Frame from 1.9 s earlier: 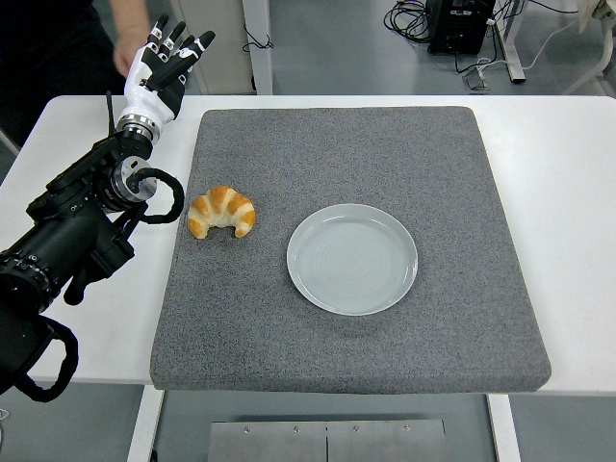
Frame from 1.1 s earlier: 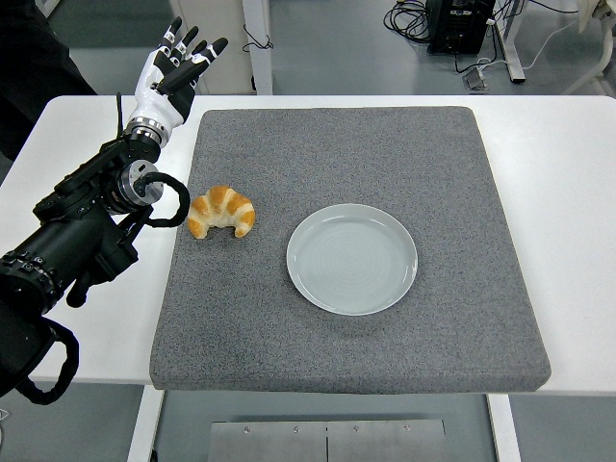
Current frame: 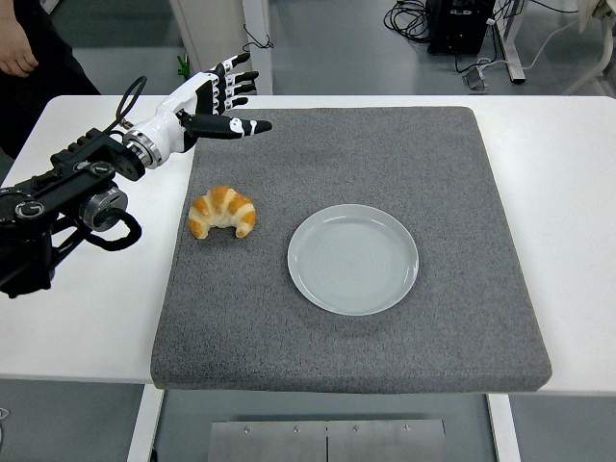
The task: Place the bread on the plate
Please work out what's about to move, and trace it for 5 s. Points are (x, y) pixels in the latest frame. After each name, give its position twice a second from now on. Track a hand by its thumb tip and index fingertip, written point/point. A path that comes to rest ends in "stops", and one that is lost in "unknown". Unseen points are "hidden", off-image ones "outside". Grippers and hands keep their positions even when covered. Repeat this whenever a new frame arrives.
golden croissant: (221, 211) (221, 211) (221, 211) (221, 211) (221, 211) (221, 211) (222, 209) (224, 204) (228, 152) (236, 91) (264, 61)
black and white robot hand: (270, 125)/(249, 55) (245, 180)/(244, 101) (238, 211)/(251, 130) (236, 229)/(254, 152) (235, 232)/(254, 155) (226, 235)/(251, 159) (232, 227)/(254, 174) (234, 223)/(255, 178) (238, 169)/(257, 136) (247, 110)/(265, 72) (274, 81)/(296, 42)
human hand: (37, 64)/(31, 71) (37, 63)/(31, 70) (37, 63)/(31, 71) (37, 27)/(47, 42) (64, 49)/(63, 57) (63, 31)/(63, 43) (32, 45)/(60, 48) (21, 50)/(52, 54) (45, 52)/(40, 61) (48, 48)/(44, 60) (53, 34)/(44, 44)

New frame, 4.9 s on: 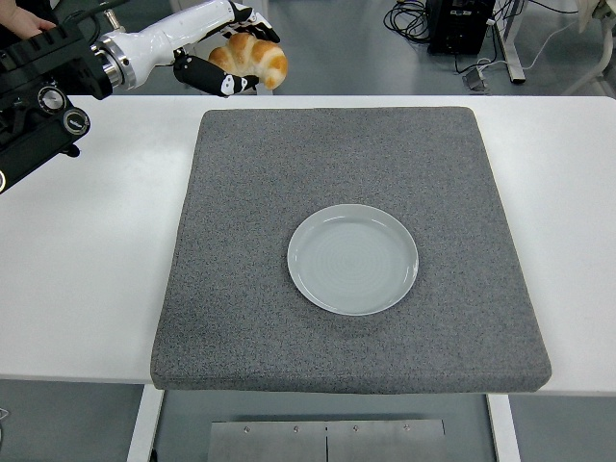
golden croissant: (247, 60) (311, 63) (371, 109) (372, 150) (368, 186) (359, 215) (353, 241) (349, 251) (347, 254) stops
black and white robot hand: (258, 80)/(279, 40) (321, 85)/(347, 45) (377, 131)/(410, 95) (379, 169)/(412, 139) (374, 204)/(406, 178) (364, 232)/(397, 208) (357, 256)/(391, 234) (354, 266)/(388, 243) (353, 270)/(388, 245) (349, 274)/(404, 212) (360, 220)/(404, 128)
human hand: (55, 25)/(44, 36) (46, 61)/(42, 69) (60, 43)/(56, 56) (27, 67)/(22, 75) (59, 53)/(58, 67) (29, 55)/(51, 62) (10, 62)/(31, 71) (42, 33)/(54, 47) (66, 41)/(63, 35) (52, 48)/(70, 44) (31, 53)/(59, 60)

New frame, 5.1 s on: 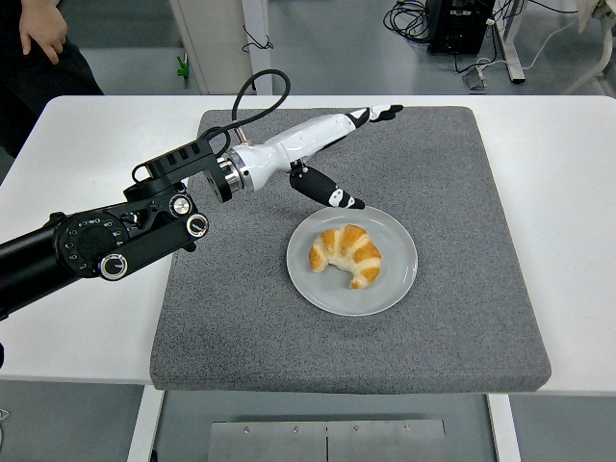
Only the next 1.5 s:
black and white robot hand: (364, 205)/(402, 108) (341, 132)/(336, 26) (292, 79)/(249, 6) (281, 67)/(228, 21)
human hand: (26, 54)/(56, 64) (21, 54)/(41, 67) (58, 37)/(64, 49) (54, 48)/(71, 48)

